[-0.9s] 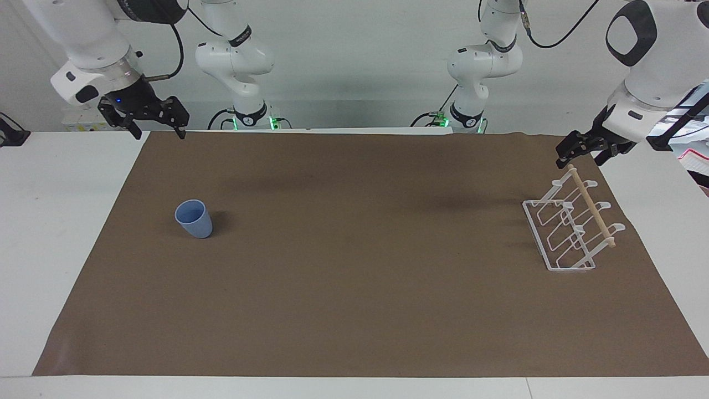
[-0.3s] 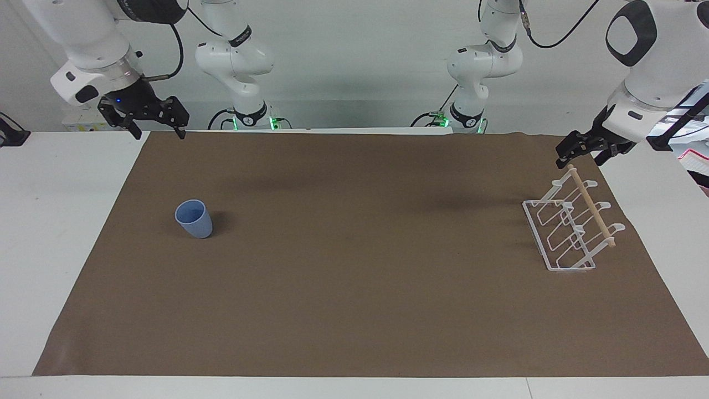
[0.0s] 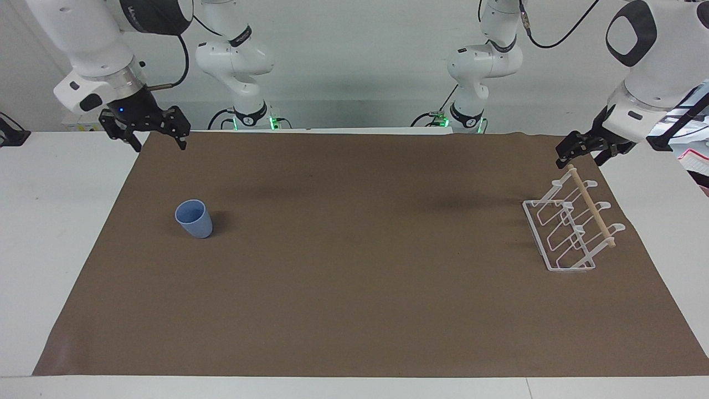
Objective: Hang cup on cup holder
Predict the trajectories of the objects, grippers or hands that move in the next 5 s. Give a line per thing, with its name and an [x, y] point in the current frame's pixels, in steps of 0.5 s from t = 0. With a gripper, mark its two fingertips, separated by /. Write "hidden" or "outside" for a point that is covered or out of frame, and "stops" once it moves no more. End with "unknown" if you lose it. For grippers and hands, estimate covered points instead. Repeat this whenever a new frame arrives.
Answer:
blue cup: [194, 218] [194, 218] [194, 218] [194, 218] [198, 214] [252, 199] [364, 171] [411, 161] [431, 157] stops
robot's left gripper: [562, 164]/[599, 161] [562, 164]/[599, 161] [562, 164]/[599, 161] [562, 164]/[599, 161] [562, 164]/[599, 161] [561, 163]/[597, 160] [547, 172]/[575, 160] [504, 175]/[512, 150] [486, 172]/[482, 142] [464, 177]/[459, 148] [448, 178]/[445, 151]
robot's right gripper: [141, 151]/[182, 149] [148, 212]/[184, 208] [161, 222]/[194, 216] [166, 224]/[191, 218] [181, 223]/[183, 222] [237, 210]/[238, 209] [361, 176]/[362, 175] [424, 159]/[425, 158] stops

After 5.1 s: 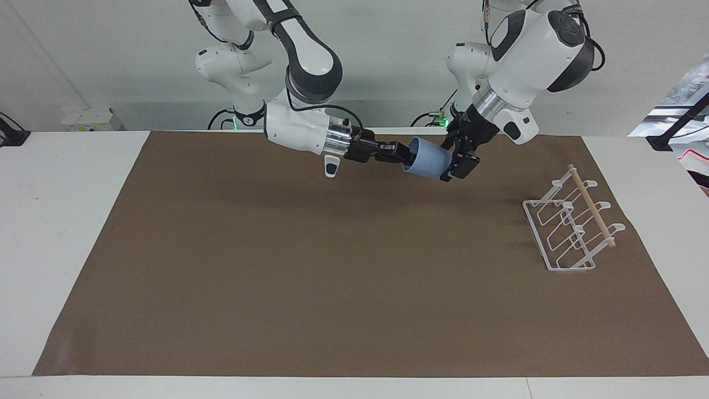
blue cup: [430, 158] [429, 161] [446, 169] [509, 184] [575, 199] [594, 210] [583, 229] [570, 241] stops
robot's left gripper: [445, 178]/[443, 152] [443, 178]/[441, 158] [461, 185]/[458, 164] [530, 197]/[527, 175] [600, 213]/[601, 188] [613, 219]/[612, 193] [602, 238]/[599, 213] [604, 244]/[600, 210] [609, 234]/[602, 200] [606, 195]/[617, 162] [572, 174]/[604, 156]
robot's right gripper: [421, 161]/[422, 161] [420, 162]/[421, 162] [403, 173]/[418, 168] [325, 212]/[347, 207] [221, 213]/[254, 209] [155, 146]/[195, 147] [140, 138]/[182, 140] [132, 135]/[173, 139] stops

